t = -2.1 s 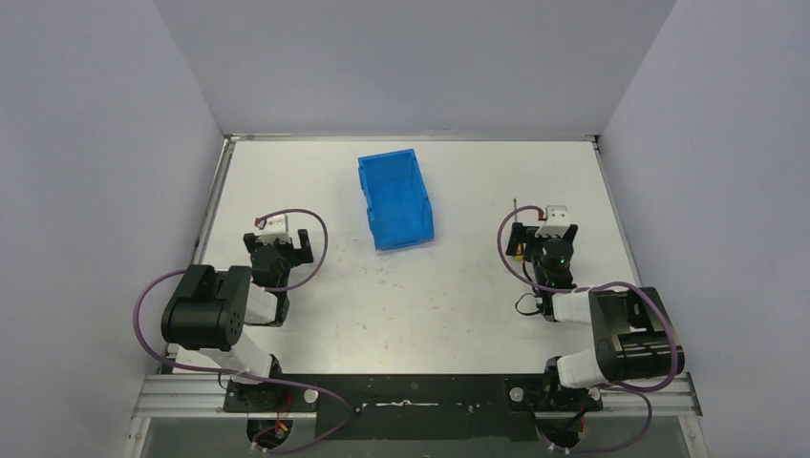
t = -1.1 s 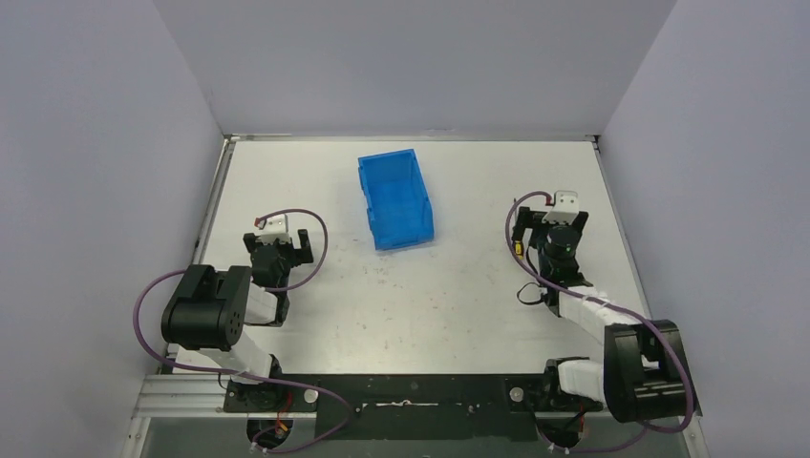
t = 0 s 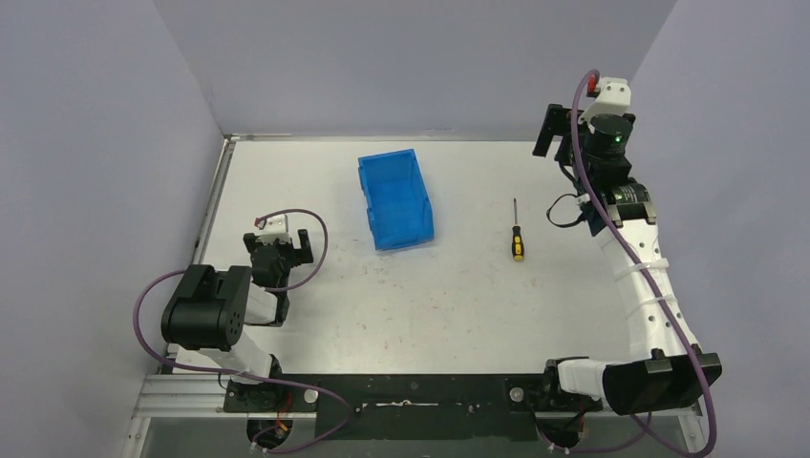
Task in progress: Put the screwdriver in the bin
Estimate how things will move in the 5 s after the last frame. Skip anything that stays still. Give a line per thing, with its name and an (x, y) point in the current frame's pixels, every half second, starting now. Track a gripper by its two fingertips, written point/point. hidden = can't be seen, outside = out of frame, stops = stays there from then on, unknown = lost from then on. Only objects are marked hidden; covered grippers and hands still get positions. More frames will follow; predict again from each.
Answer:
yellow and black screwdriver: (516, 232) (516, 232) (516, 232) (516, 232) (516, 232) (517, 230) (520, 218) (532, 174) (532, 154) (493, 154) (446, 157)
right gripper: (539, 154)/(610, 157) (532, 161)/(597, 162) (520, 170)/(575, 173) (507, 210)/(551, 212) (503, 236)/(541, 238) (508, 241)/(531, 243) (514, 229)/(529, 230) (525, 188)/(540, 189) (524, 168)/(540, 170) (484, 170)/(500, 171) (437, 175)/(453, 174)

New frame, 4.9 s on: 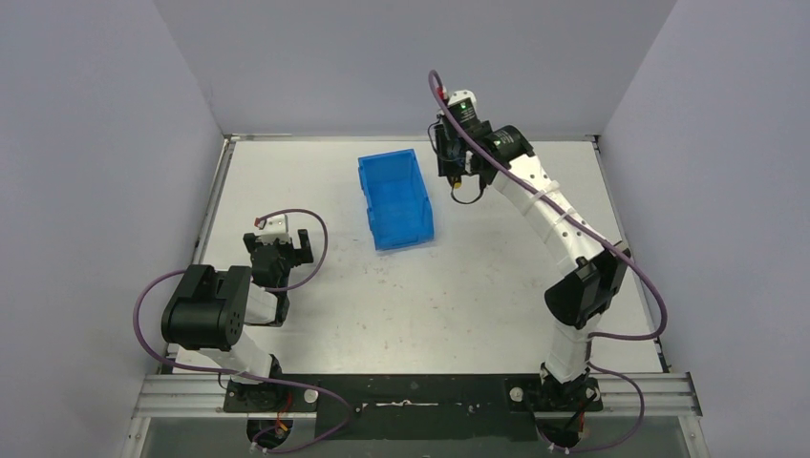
yellow and black screwdriver: (453, 157) (417, 161) (404, 183) hidden hidden hidden (396, 211) stops
right gripper: (444, 175)/(461, 173) (408, 178)/(424, 177) (396, 197)/(411, 196) (390, 218)/(406, 217) (390, 223)/(405, 222) (386, 224)/(410, 222) (378, 209)/(416, 202) (368, 181)/(421, 170) (374, 163)/(434, 148) (430, 145)/(495, 136) (496, 133)/(564, 132)

